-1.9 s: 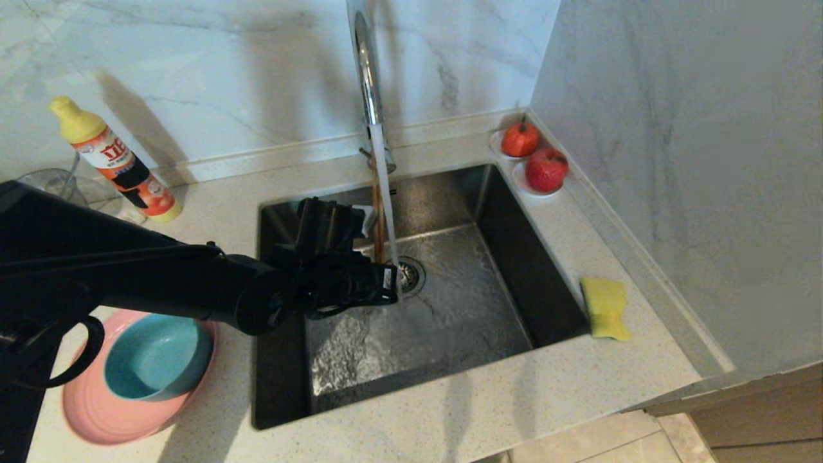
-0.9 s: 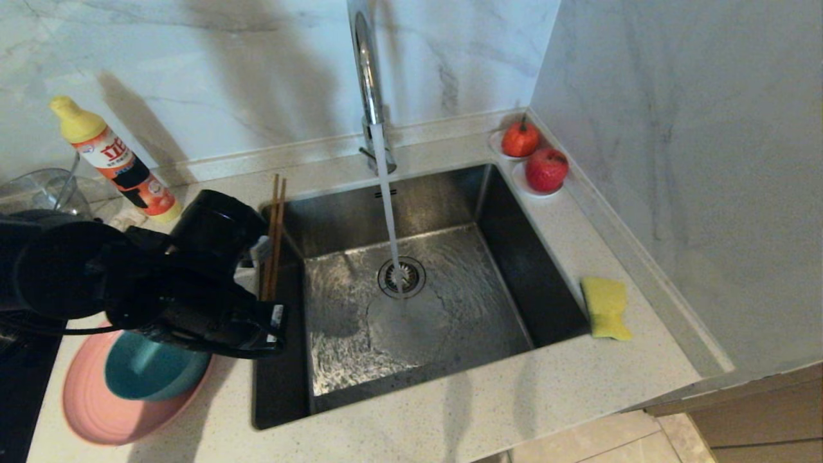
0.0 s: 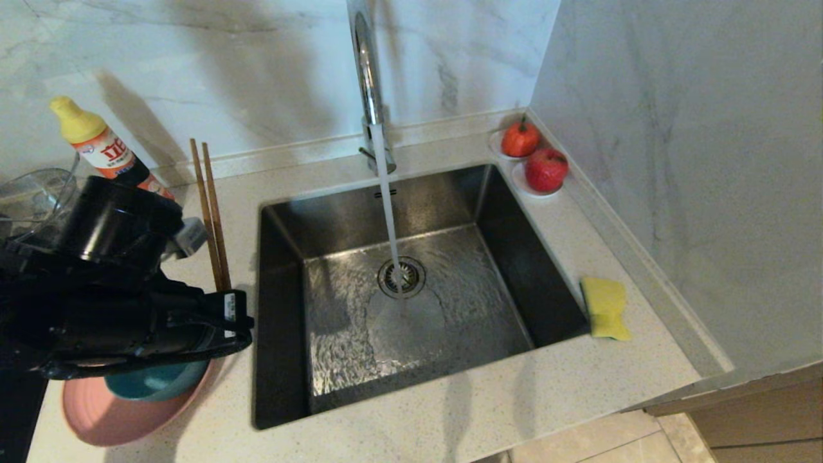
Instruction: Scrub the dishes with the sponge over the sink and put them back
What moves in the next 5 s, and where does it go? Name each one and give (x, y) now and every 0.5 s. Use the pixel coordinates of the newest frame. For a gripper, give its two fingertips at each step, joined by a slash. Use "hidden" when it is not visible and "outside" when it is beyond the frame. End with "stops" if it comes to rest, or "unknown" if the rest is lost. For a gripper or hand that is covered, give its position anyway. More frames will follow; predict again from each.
wooden chopsticks: (212, 228) (64, 164) hidden hidden hidden hidden hidden hidden hidden hidden hidden
robot's left gripper: (241, 325)/(248, 324) (151, 266)/(159, 264) outside outside outside outside outside outside outside (9, 210)/(16, 207) (14, 201)/(20, 198)

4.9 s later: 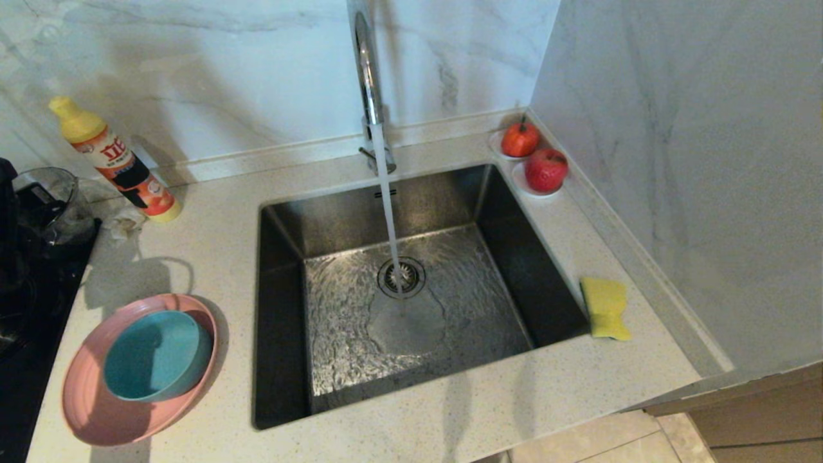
robot's left gripper: (14, 203)/(21, 200) (6, 193)/(12, 190) (18, 194)/(24, 191) (10, 198)/(35, 186) outside/(26, 147) outside outside outside outside outside outside

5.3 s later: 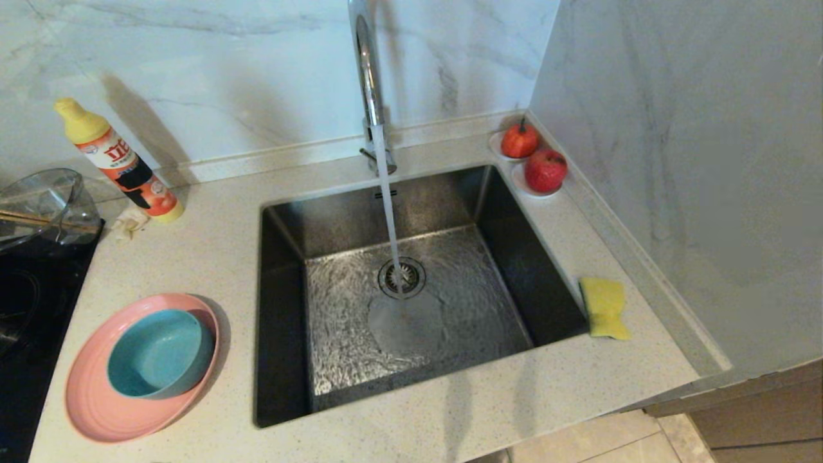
robot's right gripper: outside outside outside outside outside outside (751, 296)/(752, 296) (666, 325)/(668, 325) (643, 338)/(646, 338) (611, 349)/(656, 356) (593, 353)/(655, 366)

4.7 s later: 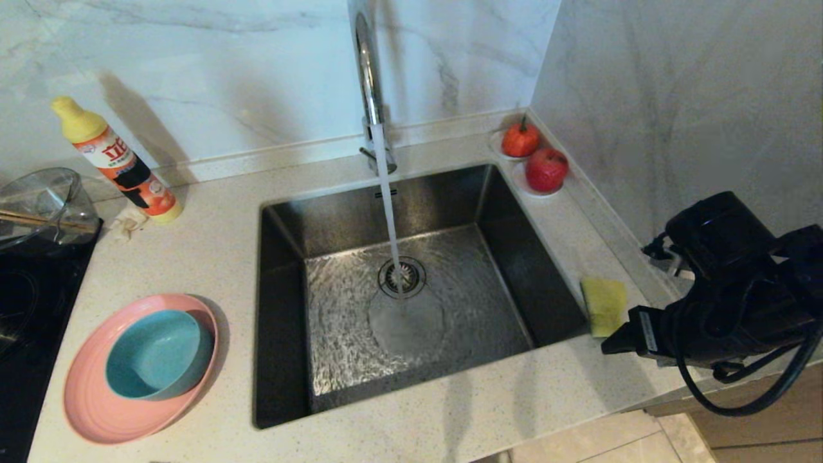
yellow and green sponge: (604, 309) (604, 309) (604, 309) (604, 309) (604, 309) (604, 309) (604, 309) (603, 309) (601, 309) (609, 303) (624, 315)
robot's right gripper: (603, 350)/(657, 361) (586, 348)/(649, 361) (578, 332)/(640, 342) (573, 329)/(636, 336) (578, 332)/(642, 333) (573, 327)/(636, 328) (568, 319)/(630, 320) (574, 318)/(621, 319) (597, 318)/(599, 318) (606, 310)/(608, 310) (618, 316)/(619, 316)

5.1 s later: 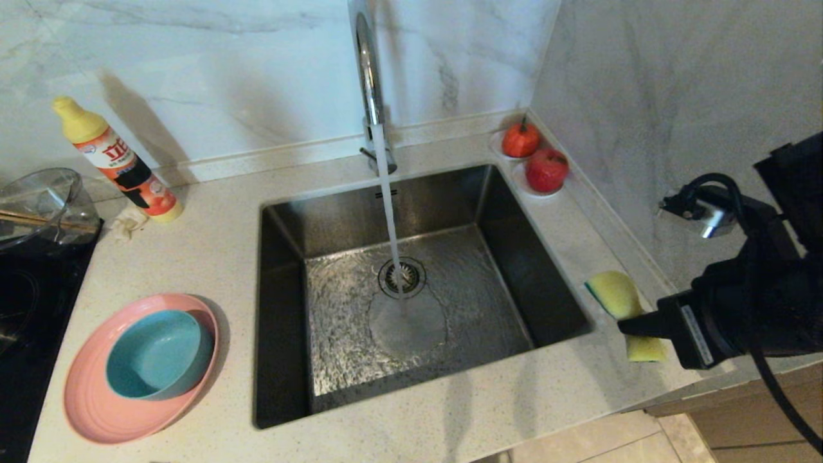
yellow and green sponge: (628, 318) (676, 341) (724, 364) (718, 384) (675, 396) (639, 408) (632, 420) (618, 401) (602, 396) (589, 394) (581, 393)
robot's left gripper: outside outside outside outside outside outside outside outside outside (66, 302)/(68, 302) (80, 320)/(93, 317)
robot's right gripper: (624, 330)/(626, 329) (691, 410)/(692, 408) (733, 403)/(734, 401) (709, 401)/(710, 400) (668, 418)/(668, 416) (631, 420)/(632, 418) (625, 437)/(626, 435) (611, 413)/(612, 412) (598, 413)/(599, 411) (579, 409)/(580, 407) (576, 408)/(577, 407)

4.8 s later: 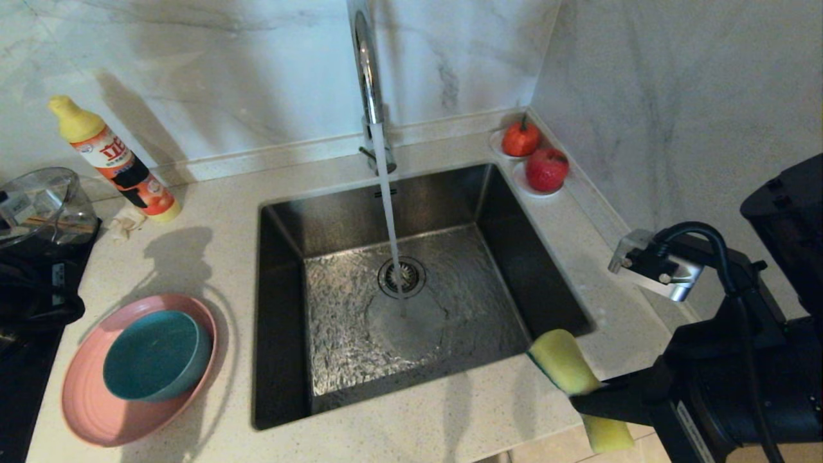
yellow and green sponge: (581, 392) (581, 393) (580, 396) (580, 397) (582, 397) (583, 396) (584, 397) (585, 398) (589, 401) (595, 405) (598, 398)
blue bowl: (158, 355) (158, 355) (158, 355) (158, 355) (158, 355) (158, 355) (158, 354) (159, 325) (148, 292) (131, 246) (196, 210)
pink plate: (141, 368) (141, 368) (141, 368) (141, 368) (141, 368) (141, 368) (141, 368) (162, 348) (171, 340) stops
robot's left gripper: (79, 309)/(80, 309) (70, 335)/(117, 319) (63, 361)/(133, 331) (69, 368)/(147, 328) (93, 368)/(167, 325) (99, 370)/(173, 326) (113, 363)/(165, 333) (137, 341)/(139, 339) (121, 330)/(123, 329) (89, 284)/(91, 283) (164, 224)/(166, 223)
robot's right gripper: (576, 408)/(577, 407) (577, 409)/(578, 407) (576, 413)/(577, 411) (576, 414)/(577, 412) (577, 413)/(578, 411) (578, 413)/(580, 411) (580, 413)/(581, 412) (580, 414)/(582, 413) (586, 417)/(587, 415) stops

